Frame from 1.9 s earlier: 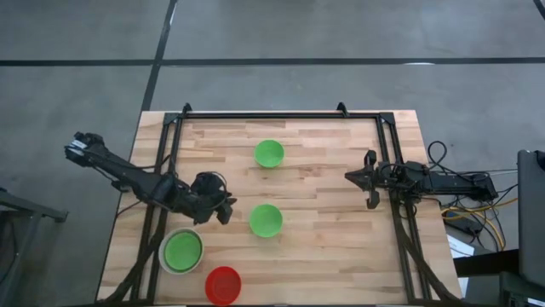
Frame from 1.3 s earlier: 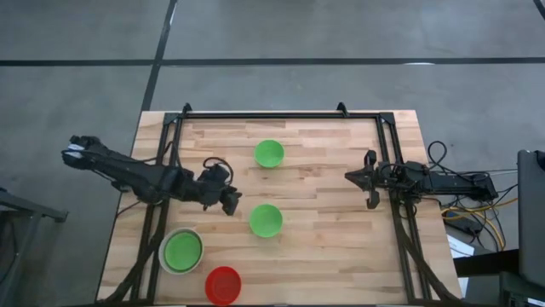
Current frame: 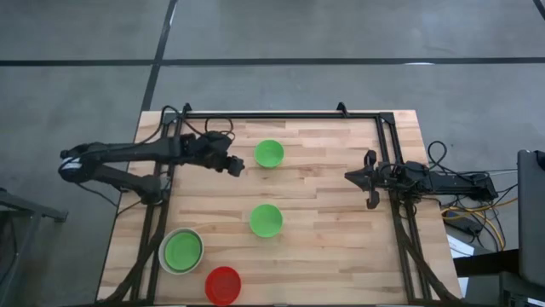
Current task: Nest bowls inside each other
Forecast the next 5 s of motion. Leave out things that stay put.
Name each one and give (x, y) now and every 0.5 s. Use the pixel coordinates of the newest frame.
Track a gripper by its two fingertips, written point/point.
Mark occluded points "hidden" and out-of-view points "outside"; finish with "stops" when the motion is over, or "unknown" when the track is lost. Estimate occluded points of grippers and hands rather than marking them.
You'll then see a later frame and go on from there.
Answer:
small green bowl: (269, 153) (269, 153) (269, 153) (269, 153) (269, 153) (269, 153) (269, 153) (269, 156) (270, 160) (269, 161) (268, 165)
left gripper: (244, 165)/(241, 175) (250, 157)/(247, 167) (253, 151)/(252, 161) (254, 150)/(253, 160) (256, 150)/(254, 160) (258, 150)/(255, 160) (259, 151)/(256, 160) (259, 153)/(257, 158) (259, 155)/(258, 157) stops

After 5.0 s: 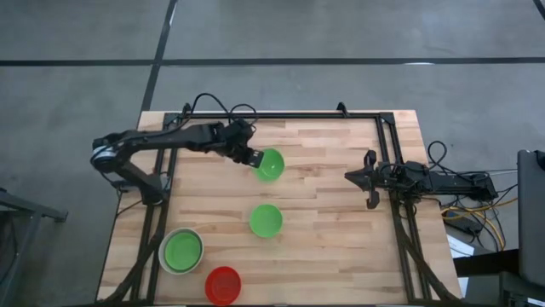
small green bowl: (268, 165) (261, 177) (250, 189) (239, 200) (231, 213) (222, 223) (212, 231) (202, 239) (186, 250) (178, 253) (178, 253)
left gripper: (256, 158)/(255, 159) (249, 168)/(248, 170) (238, 180)/(237, 182) (228, 189)/(227, 191) (221, 201)/(220, 203) (212, 211)/(211, 212) (203, 217)/(201, 219) (193, 224)/(192, 226) (178, 235)/(176, 235) (171, 237)/(169, 238) (171, 237)/(169, 238)

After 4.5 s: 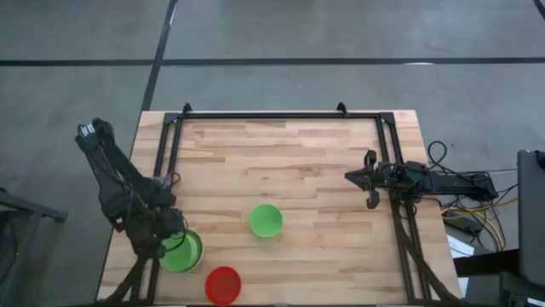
left gripper: (171, 237)/(169, 238) (171, 237)/(169, 238) (171, 236)/(169, 237) (171, 236)/(169, 237) (173, 236)/(169, 238) (176, 235)/(166, 240) (177, 234)/(167, 239) (179, 233)/(168, 238) (190, 226)/(181, 233) (204, 218)/(196, 226) (218, 209)/(212, 218)

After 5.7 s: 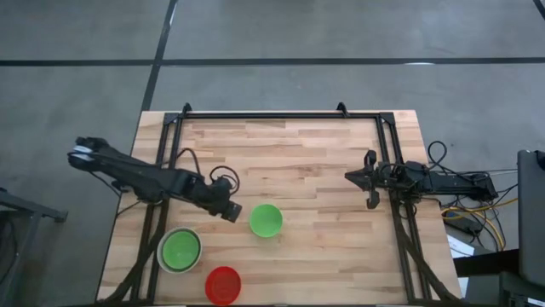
small green bowl: (266, 220) (266, 220) (266, 220) (266, 220) (266, 220) (266, 220) (265, 221) (263, 223) (261, 223) (256, 224) (247, 228)
left gripper: (234, 206)/(229, 216) (244, 207)/(239, 217) (249, 208)/(244, 218) (253, 209)/(248, 219) (255, 210)/(250, 220) (255, 211)/(251, 220) (254, 213)/(251, 218) (252, 214)/(251, 216) (251, 212)/(250, 214) (248, 211)/(247, 213) (242, 214)/(241, 215)

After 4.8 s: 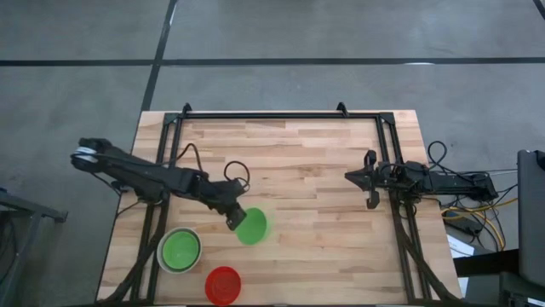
small green bowl: (251, 226) (241, 231) (230, 235) (219, 237) (210, 238) (205, 241) (198, 245) (192, 245) (181, 247) (173, 248) (172, 246)
left gripper: (245, 212)/(244, 214) (236, 216)/(235, 218) (227, 219)/(226, 221) (216, 221)/(215, 223) (208, 222)/(207, 224) (204, 224)/(202, 226) (198, 228)/(197, 229) (193, 226)/(192, 228) (182, 229)/(181, 229) (174, 230)/(173, 231) (174, 228)/(172, 229)

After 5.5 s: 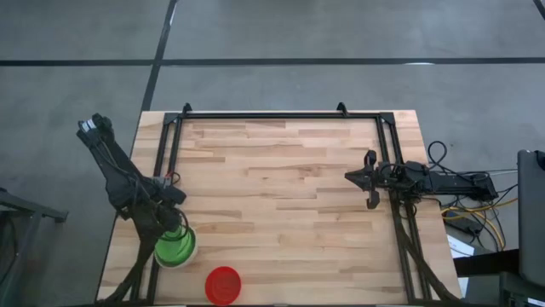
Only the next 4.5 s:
left gripper: (175, 226)/(173, 227) (175, 228)/(173, 228) (175, 229)/(173, 230) (175, 230)/(172, 231) (178, 230)/(170, 232) (179, 229)/(169, 232) (180, 228)/(169, 231) (181, 228)/(170, 232) (186, 240)/(174, 243) (193, 248)/(180, 253)

